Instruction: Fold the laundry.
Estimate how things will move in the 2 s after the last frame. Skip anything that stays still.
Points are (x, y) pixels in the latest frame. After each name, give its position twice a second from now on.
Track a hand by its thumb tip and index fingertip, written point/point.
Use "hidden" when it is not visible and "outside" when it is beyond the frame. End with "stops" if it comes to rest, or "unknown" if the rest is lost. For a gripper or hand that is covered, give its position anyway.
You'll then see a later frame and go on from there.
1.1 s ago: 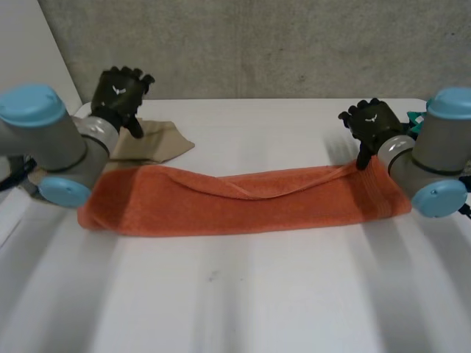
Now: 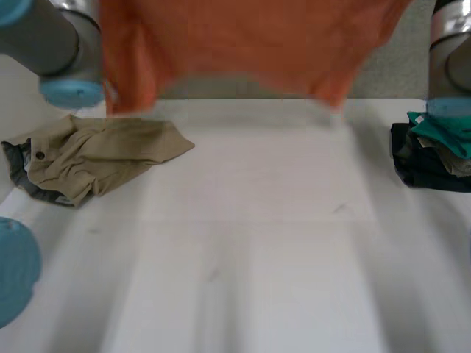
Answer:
orange towel: (239, 37) (238, 85) (238, 133) (241, 181) (261, 223)
left robot hand: outside outside outside (106, 210)/(122, 187) (66, 265)/(85, 246)
right robot hand: outside outside outside (393, 227)/(380, 214) (453, 293)/(436, 285)

